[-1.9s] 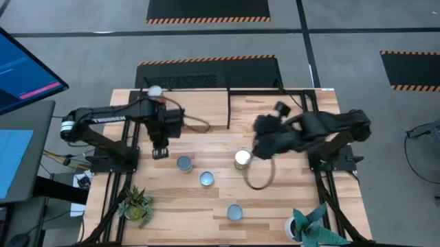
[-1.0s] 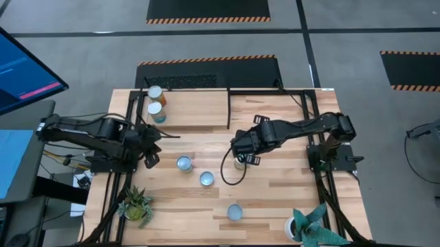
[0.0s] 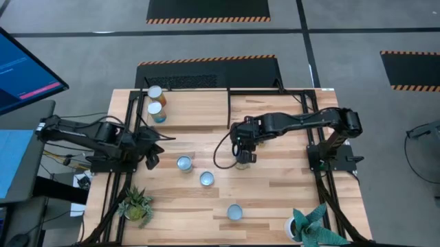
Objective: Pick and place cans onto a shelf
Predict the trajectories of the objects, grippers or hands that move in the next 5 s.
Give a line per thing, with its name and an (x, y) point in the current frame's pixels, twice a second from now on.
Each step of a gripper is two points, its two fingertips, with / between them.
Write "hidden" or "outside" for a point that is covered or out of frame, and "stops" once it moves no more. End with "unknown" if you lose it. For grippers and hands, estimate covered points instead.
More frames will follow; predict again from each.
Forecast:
green-labeled can: (242, 161) (242, 161) (243, 162) (243, 163) (243, 163) (243, 164) (243, 164) (242, 165) (239, 165) (195, 132) (194, 112)
robot's right gripper: (243, 146)/(243, 141) (240, 149)/(240, 144) (243, 149)/(243, 143) (243, 157)/(244, 151) (243, 157)/(243, 152) (243, 157)/(243, 152) (243, 157)/(243, 152) (243, 158)/(243, 154) (240, 155)/(240, 154) (205, 125)/(205, 125) (200, 106)/(200, 106)

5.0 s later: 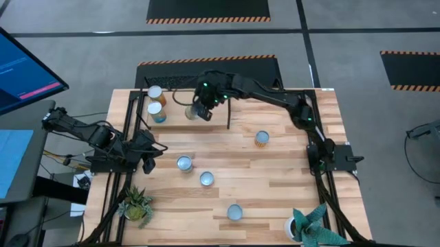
green-labeled can: (194, 112) (204, 111) (210, 110) (211, 112) (212, 113) (212, 113) (212, 113) (212, 113) (210, 113) (191, 110) (179, 107)
robot's left gripper: (163, 153)/(163, 153) (163, 154)/(163, 154) (163, 154)/(163, 154) (163, 154)/(163, 154) (163, 154)/(163, 154) (188, 118)/(188, 118) (212, 109)/(212, 109) (223, 110)/(223, 110) (219, 109)/(219, 109) (200, 108)/(200, 108) (188, 104)/(188, 104)
robot's right gripper: (200, 106)/(200, 106) (208, 108)/(208, 108) (214, 104)/(215, 103) (214, 105)/(215, 103) (209, 104)/(211, 99) (237, 127)/(238, 122) (254, 131)/(256, 126) (256, 139)/(259, 133) stops

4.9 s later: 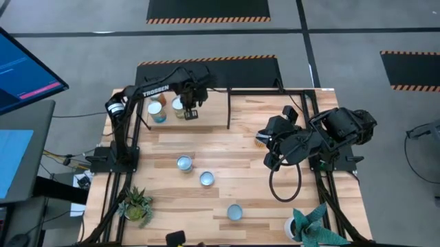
green-labeled can: (179, 108) (176, 105) (174, 103) (174, 102) (173, 100) hidden hidden hidden hidden (175, 96) (175, 96)
robot's left gripper: (189, 106)/(189, 106) (185, 109)/(185, 109) (177, 105)/(178, 105) (179, 99)/(179, 99) (172, 104)/(172, 104) (173, 100)/(173, 100) (171, 98)/(171, 98) (174, 107)/(174, 107) (166, 113)/(166, 113) (163, 113)/(163, 113) (161, 114)/(161, 114)
robot's right gripper: (257, 139)/(259, 133) (257, 139)/(259, 133) (257, 141)/(259, 135) (257, 142)/(260, 136) (257, 142)/(260, 136) (258, 146)/(261, 140) (258, 146)/(260, 140) (258, 146)/(260, 140) (258, 152)/(260, 146) stops

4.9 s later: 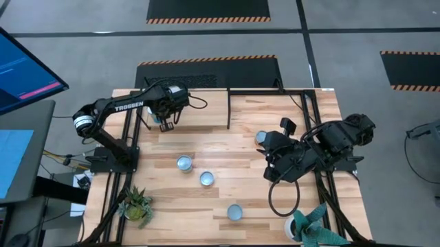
pink and teal can: (184, 164) (184, 164) (184, 164) (184, 164) (184, 164) (184, 164) (184, 164) (184, 164) (187, 159) (190, 151) (194, 143)
robot's left gripper: (162, 114)/(162, 114) (170, 111)/(170, 111) (184, 99)/(184, 99) (181, 95)/(181, 95) (181, 95)/(181, 95) (190, 121)/(190, 121) (179, 139)/(180, 142) (177, 148)/(180, 154) (177, 154)/(181, 160) (179, 156)/(183, 162) (187, 149)/(187, 149)

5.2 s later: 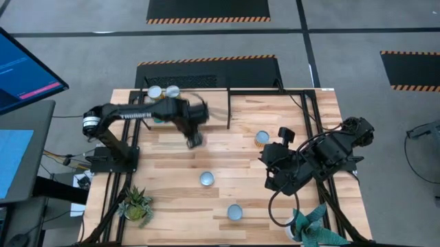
pink and teal can: (196, 139) (193, 102) (192, 95) (193, 94) (193, 97) (192, 97) (193, 99) (193, 100) (192, 99) (191, 98) (189, 97)
robot's left gripper: (194, 132)/(194, 132) (186, 93)/(186, 93) (190, 89)/(190, 89) (191, 89)/(191, 89) (190, 91)/(190, 91) (190, 90)/(190, 91) (190, 89)/(191, 91) (203, 98)/(203, 101) (198, 101)/(198, 104) (198, 100)/(198, 102) (191, 100)/(191, 103)
robot's right gripper: (259, 159)/(261, 153) (257, 154)/(260, 148) (256, 150)/(259, 144) (257, 154)/(260, 148) stops

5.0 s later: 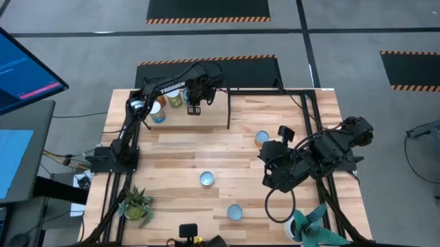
robot's left gripper: (191, 100)/(191, 103) (193, 103)/(193, 106) (206, 112)/(206, 115) (245, 126)/(245, 129) (257, 138)/(256, 141) (264, 137)/(261, 145) (259, 136)/(257, 144) (252, 142)/(252, 143) (223, 143)/(223, 143) (214, 119)/(214, 119) (212, 103)/(212, 103)
robot's right gripper: (258, 157)/(260, 151) (258, 155)/(260, 149) (258, 152)/(260, 146) (260, 157)/(262, 151) (263, 163)/(265, 157) (264, 166)/(266, 160) (266, 170)/(268, 163) (266, 169)/(267, 163) (265, 166)/(266, 159) stops

